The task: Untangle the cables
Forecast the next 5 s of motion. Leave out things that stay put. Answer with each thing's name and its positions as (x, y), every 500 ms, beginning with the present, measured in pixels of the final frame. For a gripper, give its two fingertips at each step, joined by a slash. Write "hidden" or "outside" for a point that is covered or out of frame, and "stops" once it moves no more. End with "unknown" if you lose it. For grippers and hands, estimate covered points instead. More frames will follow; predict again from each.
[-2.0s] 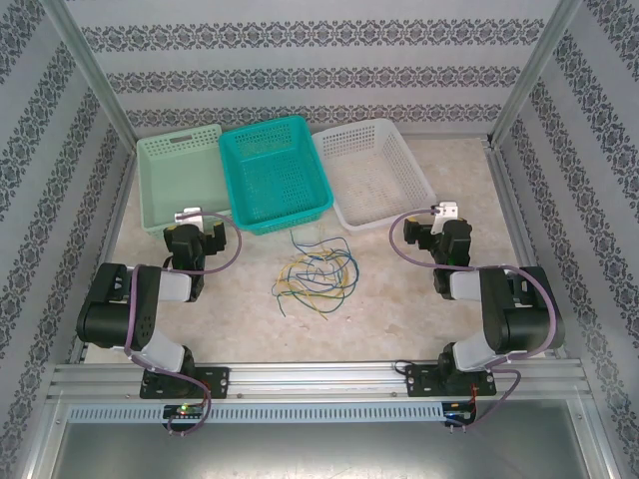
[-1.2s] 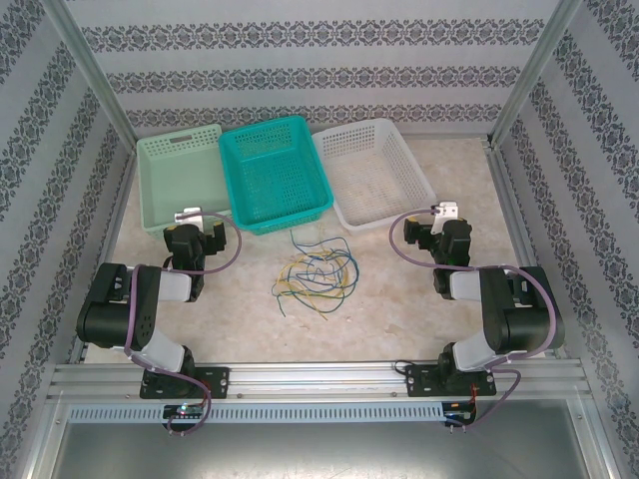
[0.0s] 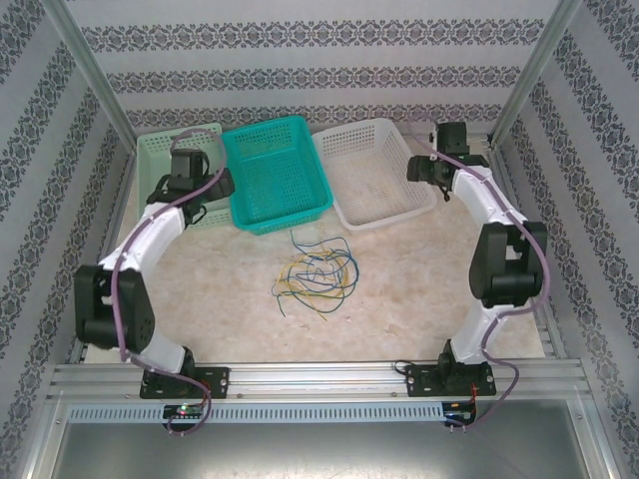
light green basket: (183, 178) (183, 178) (192, 180) (201, 187) stops
teal basket: (276, 175) (278, 175) (288, 173) (299, 180) (304, 183) stops
white basket: (372, 174) (374, 171) (402, 179) (411, 181) stops
blue cable: (327, 263) (327, 263) (327, 263) (327, 264) (326, 265) (327, 265) (330, 262) (333, 257) (337, 246) (346, 228) (349, 221)
blue cable: (323, 275) (323, 275) (323, 275) (323, 275) (323, 276) (323, 277) (326, 277) (328, 270) (329, 265) (332, 261) (332, 261)
robot's left gripper: (189, 189)/(223, 180) (226, 192)/(256, 187) (238, 200)/(259, 199) (255, 210)/(270, 212) (253, 208)/(268, 214) (252, 205)/(274, 213) (232, 195)/(266, 203) (261, 192)/(291, 209) (293, 199)/(315, 224) (320, 209)/(334, 237) (328, 224)/(329, 225)
robot's right gripper: (416, 171)/(443, 174) (426, 196)/(434, 197) (444, 215)/(455, 217) (424, 206)/(449, 209) (350, 254)/(368, 256) (342, 256)/(345, 257) (351, 245)/(352, 245) (355, 238)/(355, 238) (357, 219)/(358, 219) (359, 199)/(359, 199) (370, 192)/(371, 192)

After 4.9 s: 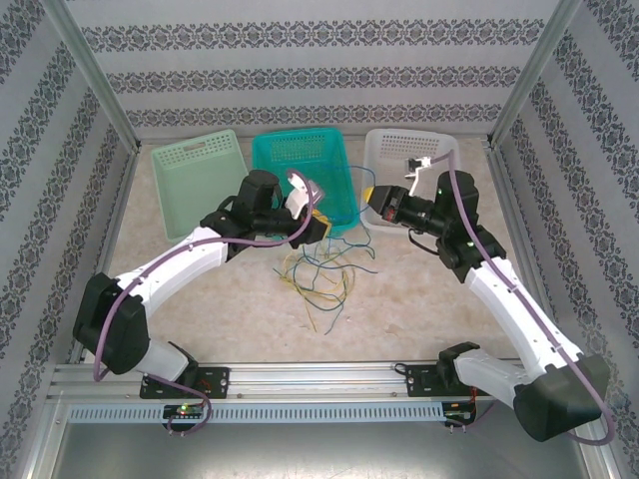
blue cable: (347, 222) (356, 218) (353, 217) (348, 212) (348, 211) (342, 204) (338, 201) stops
green cable: (321, 280) (321, 280) (322, 280) (323, 280) (323, 280) (332, 278) (334, 279) (333, 280) (330, 281) stops
yellow cable: (315, 283) (317, 284) (318, 284) (318, 284) (318, 284) (322, 286) (325, 288) stops
robot's left gripper: (326, 221)/(330, 227) (338, 224)/(338, 224) (338, 228)/(339, 228) (341, 218)/(341, 219) (341, 217)/(342, 217) (334, 214)/(335, 214) (323, 208)/(323, 208) (324, 209)/(324, 209) (324, 210)/(324, 211) stops
robot's right gripper: (364, 193)/(365, 193) (388, 203)/(388, 203) (376, 196)/(404, 203) (361, 226)/(377, 227) (335, 238)/(348, 238) (363, 245)/(363, 245) (383, 266)/(383, 266) (368, 256)/(387, 263) (346, 238)/(360, 240) (349, 233)/(363, 236) (345, 248)/(352, 249)

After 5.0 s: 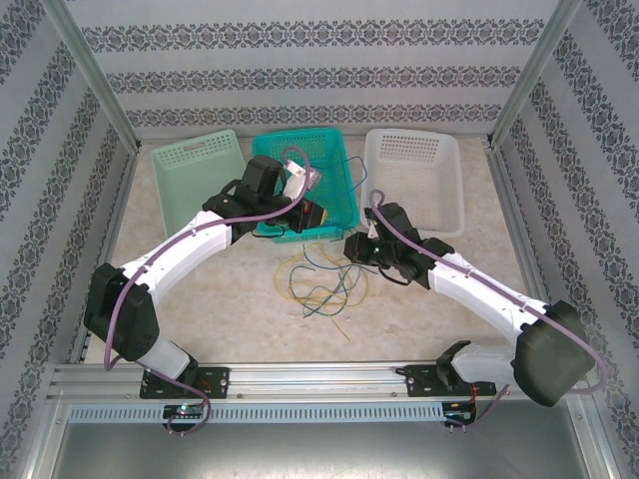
blue cable: (336, 202) (323, 194) (315, 190) (316, 192) (316, 193) (317, 194) (318, 196) (318, 196) (312, 188) (284, 155) (269, 137)
robot's left gripper: (325, 215)/(325, 215) (306, 203)/(306, 203) (303, 191)/(304, 191) (305, 195)/(305, 195) (305, 197)/(306, 197) (307, 207)/(307, 207) (307, 208)/(307, 208) (308, 204)/(308, 204) (307, 202)/(307, 203) (274, 170)/(275, 170) (262, 156)/(262, 156)
robot's right gripper: (346, 248)/(351, 249) (382, 240)/(382, 240) (366, 270)/(366, 270) (358, 252)/(379, 254) (347, 235)/(367, 231) (343, 221)/(364, 215) (345, 222)/(363, 216) (345, 231)/(363, 223) (341, 223)/(350, 218) (340, 254)/(341, 253) (330, 262)/(355, 253)

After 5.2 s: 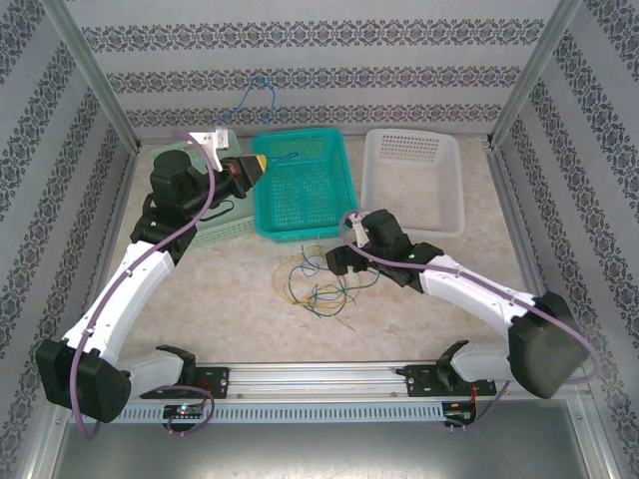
blue cable: (267, 135) (276, 146) (276, 146) (277, 146) (271, 155) (255, 183) (266, 197) (272, 202) (271, 201) stops
robot's left gripper: (263, 158)/(264, 158) (275, 165)/(275, 165) (279, 165)/(279, 164) (279, 165)/(279, 165) (269, 158)/(270, 158) (254, 170)/(254, 170) (267, 194)/(268, 194) (269, 208)/(270, 209) (267, 209)/(268, 209) (264, 198)/(264, 199) (266, 203)/(267, 204)
robot's right gripper: (331, 256)/(361, 245) (305, 198)/(332, 196) (296, 178)/(324, 177) (299, 175)/(303, 174) (314, 199)/(314, 199) (297, 232)/(318, 215) (319, 158)/(333, 165) (309, 152)/(311, 164) (301, 161)/(305, 172) (304, 162)/(309, 174) (288, 166)/(291, 174)

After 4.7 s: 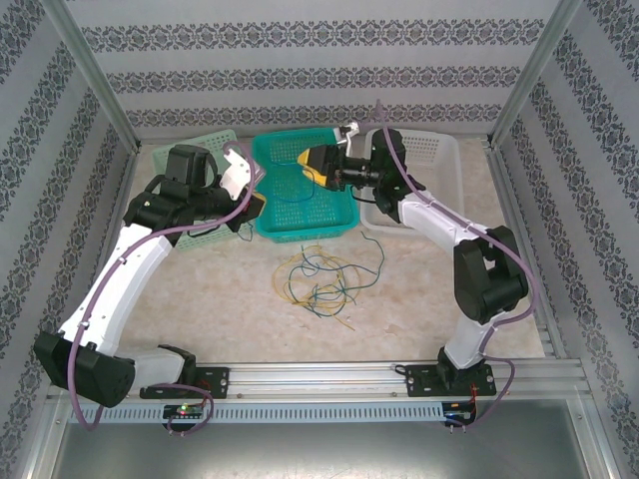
blue cable: (268, 196) (269, 197) (271, 199) (277, 198) (254, 187) (224, 174) (207, 174) (205, 185) (207, 190) stops
robot's left gripper: (264, 201)/(265, 202) (266, 204)/(267, 205) (267, 206)/(268, 207) (277, 206)/(278, 207) (261, 181)/(261, 181) (229, 165)/(230, 165) (206, 164)/(207, 163) (208, 182)/(209, 182) (199, 199)/(225, 186) (195, 177)/(229, 170) (269, 246)/(292, 256)
robot's right gripper: (299, 160)/(304, 171) (287, 170)/(289, 176) (295, 167)/(295, 167) (321, 144)/(321, 144) (313, 137)/(334, 145) (346, 148)/(369, 157) (353, 162)/(376, 172) (360, 166)/(383, 176) (363, 182)/(389, 191) (352, 226)/(377, 231) (342, 241)/(363, 244)

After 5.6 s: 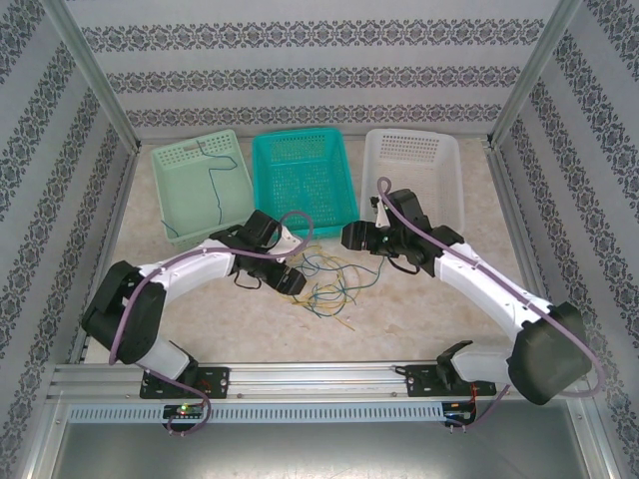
blue cable: (326, 264) (326, 261) (326, 258) (327, 258) (328, 258) (330, 256) (345, 240) (364, 243) (381, 245) (399, 217) (410, 201)
green cable: (336, 282) (333, 280) (329, 278) (328, 278) (327, 278) (326, 277) (325, 272) (326, 267) (328, 264) (328, 269) (329, 272)
yellow cable: (326, 289) (322, 270) (318, 250) (318, 249) (318, 248) (318, 247) (312, 231) (300, 217) (292, 218) (299, 263) (304, 290)
robot's left gripper: (286, 276)/(302, 287) (300, 256)/(300, 257) (307, 236)/(307, 236) (309, 237)/(310, 238) (313, 233)/(313, 234) (317, 231)/(317, 232) (294, 207)/(294, 207) (276, 190)/(278, 191) (252, 181)/(254, 182) (251, 178)/(253, 179) (261, 198)/(267, 201)
robot's right gripper: (345, 237)/(366, 240) (351, 237)/(374, 241) (344, 248)/(367, 250) (335, 244)/(357, 244) (319, 234)/(337, 233) (324, 225)/(327, 226) (354, 232)/(354, 232) (389, 245)/(389, 245) (419, 249)/(420, 250) (411, 251)/(411, 251) (399, 151)/(400, 151)

